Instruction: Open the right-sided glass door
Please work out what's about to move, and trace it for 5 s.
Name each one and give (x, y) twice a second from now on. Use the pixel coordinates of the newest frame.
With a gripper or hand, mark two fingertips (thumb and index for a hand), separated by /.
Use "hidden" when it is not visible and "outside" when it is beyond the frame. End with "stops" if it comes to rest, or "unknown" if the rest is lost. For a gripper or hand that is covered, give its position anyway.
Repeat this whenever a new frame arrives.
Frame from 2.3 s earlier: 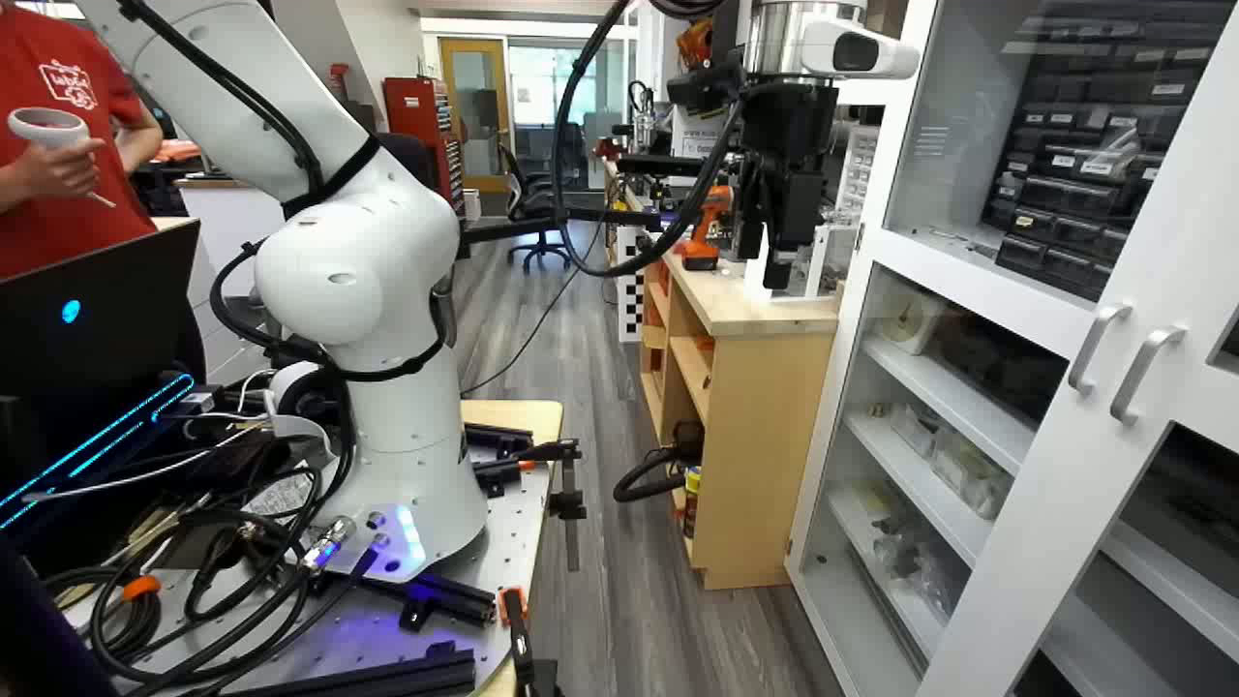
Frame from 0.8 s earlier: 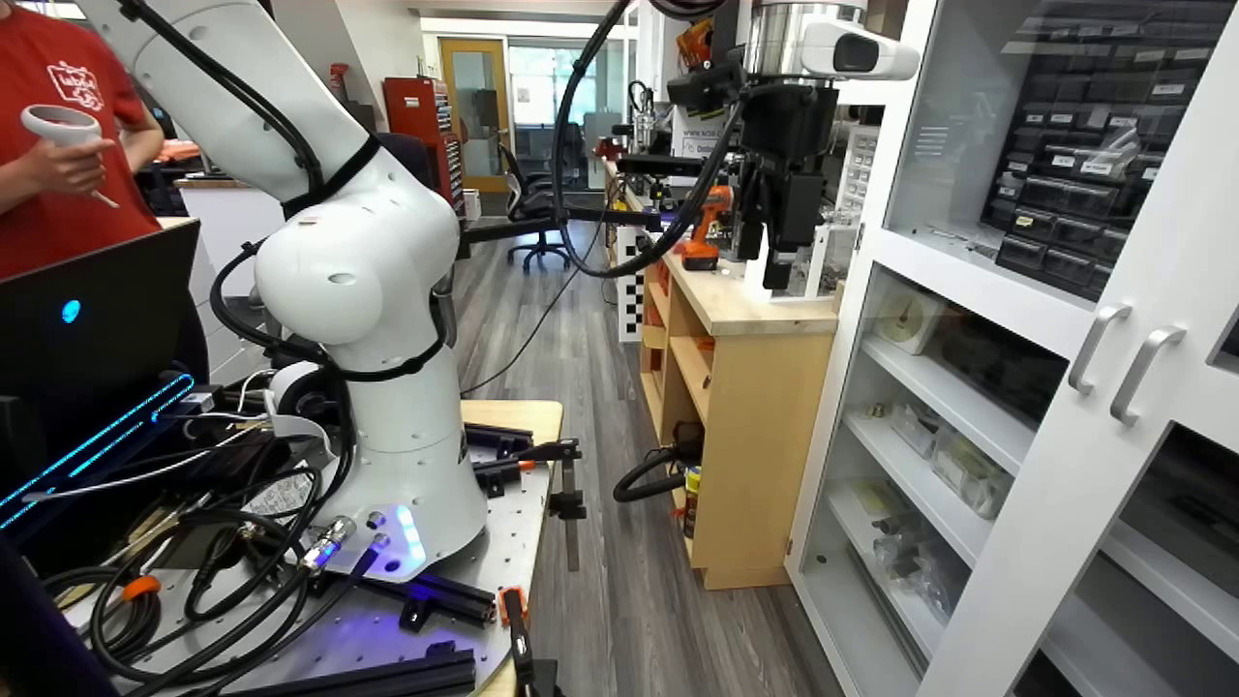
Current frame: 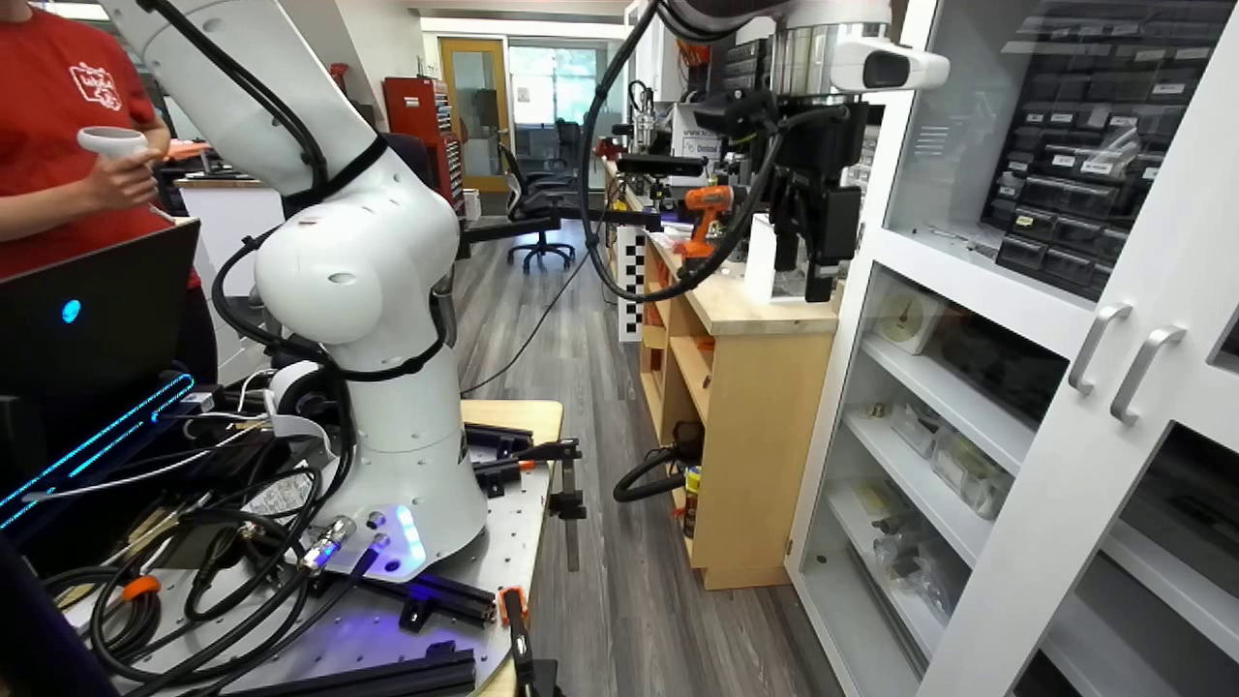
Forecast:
white VR controller: (116, 155) (110, 145) (105, 135) (107, 133) (124, 146) (142, 156) (170, 165) (200, 173) (206, 177) (210, 183) (209, 189)
human hand: (136, 157)/(159, 155) (129, 147)/(152, 145) (122, 136)/(146, 136) (124, 133)/(147, 133) (139, 143)/(162, 142) (158, 150)/(180, 148) (187, 160)/(210, 154) (216, 169)/(235, 166) (220, 173)/(239, 171) (223, 179)/(243, 177) (221, 185)/(241, 181)
gripper: (817, 300)/(786, 272) (880, 328)/(842, 298) (922, 342)/(880, 310) (922, 342)/(881, 310) (947, 350)/(903, 317) (983, 362)/(935, 327) (1045, 366)/(987, 331) (1085, 381)/(1022, 345) (1129, 391)/(1061, 354) (1155, 393)/(1085, 357) (1146, 398)/(1107, 379)

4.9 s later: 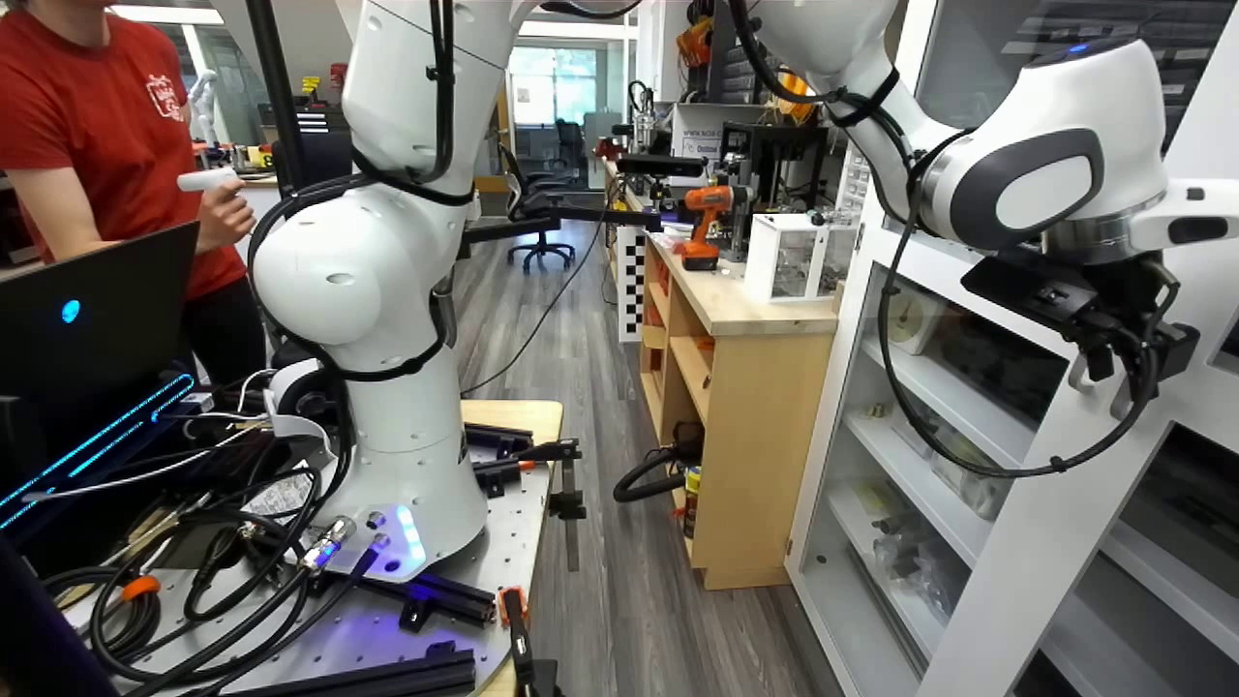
white-framed glass cabinet door: (1140, 461) (1140, 461) (1136, 454) (1132, 447) (1127, 440) (1117, 428) (1104, 416) (1091, 405) (1078, 398) stops
white VR controller: (213, 192) (186, 172) (139, 165) (92, 160) (45, 156) (17, 159) hidden hidden hidden hidden hidden
human hand: (225, 188)/(244, 184) (199, 168)/(220, 164) (155, 161)/(177, 158) (109, 154)/(133, 153) (63, 150)/(89, 150) (31, 155)/(58, 155) outside outside outside outside outside
gripper: (1146, 398)/(1103, 377) (1150, 395)/(1136, 389) (1147, 396)/(1133, 390) (1128, 398)/(1114, 391) (1100, 403)/(1086, 396) (1070, 411)/(1056, 403) (1034, 423)/(1020, 415) (1005, 447)/(981, 429) (1025, 489)/(951, 434) (1041, 514)/(940, 441) (1042, 516)/(938, 443)

